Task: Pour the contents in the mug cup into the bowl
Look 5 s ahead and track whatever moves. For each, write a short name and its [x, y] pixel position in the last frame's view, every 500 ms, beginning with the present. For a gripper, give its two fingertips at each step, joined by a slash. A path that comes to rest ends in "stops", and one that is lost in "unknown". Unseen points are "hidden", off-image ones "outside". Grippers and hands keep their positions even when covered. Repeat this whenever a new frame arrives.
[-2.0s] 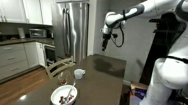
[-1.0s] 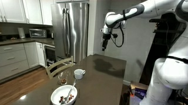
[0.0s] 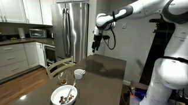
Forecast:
gripper: [97, 51]/[94, 52] [93, 54]/[87, 55] [92, 56]/[86, 56] [93, 60]/[85, 59] [92, 64]/[85, 63] [92, 64]/[85, 62] [91, 67]/[84, 64] [89, 70]/[83, 67] [89, 71]/[84, 68] [87, 73]/[82, 70] [84, 72]/[80, 70]

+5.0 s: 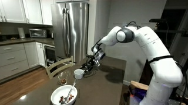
gripper: [84, 72]/[80, 70] [84, 73]/[81, 72] [85, 73]/[81, 71] [85, 73]/[81, 71] [84, 73]/[81, 72] [84, 74]/[82, 72] [83, 74]/[82, 73] [83, 74]/[82, 73] [83, 72]/[82, 72] [84, 70]/[83, 70] [85, 71]/[84, 70]

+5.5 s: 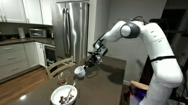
white mug: [80, 71] [80, 69] [78, 68] [76, 69] [73, 73] [71, 78] [69, 83] [68, 86] [69, 85] [68, 86] [64, 86]
metal spoon: [69, 93] [69, 93] [69, 93] [69, 93] [69, 93] [69, 93] [69, 93] [69, 93] [69, 93] [68, 94] [65, 93]
mixed nuts and dried fruit: hidden [81, 71] [79, 69] [77, 69] [75, 74] [72, 79] [70, 84] [69, 87] [69, 87] [68, 87] [64, 87]
gripper: [84, 69]/[83, 69] [85, 66]/[83, 66] [83, 65]/[81, 65] [82, 65]/[80, 64] [79, 69]/[78, 69] [77, 73]/[75, 73] [74, 79]/[72, 78] [74, 81]/[72, 81] [74, 80]/[72, 80] [74, 81]/[72, 80] [69, 81]/[67, 80]

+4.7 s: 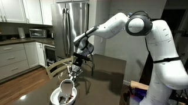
white mug: [67, 86] [63, 86] [61, 85] [60, 84] [61, 83] [60, 84] [59, 85] [57, 85] [57, 85] [56, 85] [56, 85]
metal spoon: [67, 94] [63, 93] [62, 92] [62, 91] stops
mixed nuts and dried fruit: [67, 88] [62, 87] [60, 85] [59, 83] [60, 83] [59, 84] [58, 86] [57, 85] [57, 86] stops
gripper: [72, 81]/[70, 80] [68, 81]/[66, 80] [65, 80]/[64, 79] [65, 77]/[63, 77] [66, 77]/[64, 76] [66, 79]/[64, 78] [64, 80]/[63, 79] [63, 79]/[61, 78] [63, 80]/[61, 79] [61, 80]/[60, 79] [61, 79]/[60, 78]

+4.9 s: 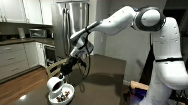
white mug: [56, 85] [56, 84] [57, 84] [57, 84] [57, 82] [56, 80] [57, 79] [58, 79] [59, 79] [62, 79] [64, 76]
mixed nuts and dried fruit: [57, 87] [59, 91] [61, 95] [63, 98] stops
gripper: [61, 79]/[60, 79] [62, 77]/[61, 77] [63, 79]/[62, 78] [62, 79]/[61, 79] [63, 78]/[62, 78] [62, 76]/[61, 76] [62, 72]/[61, 72] [63, 71]/[62, 71] [65, 74]/[65, 74] [68, 74]/[67, 74] [69, 71]/[68, 71]

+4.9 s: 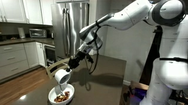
white mug: [63, 76] [66, 73] [70, 70] [73, 67] [74, 67] [74, 68] [74, 67] [75, 67] [77, 68] [78, 67] [79, 66]
gripper: [68, 72]/[67, 72] [71, 69]/[70, 68] [74, 66]/[73, 65] [78, 64]/[77, 63] [78, 64]/[77, 64] [78, 65]/[77, 64] [79, 64]/[77, 63] [80, 66]/[79, 65] [81, 66]/[80, 65] [82, 66]/[80, 65] [84, 65]/[83, 64]

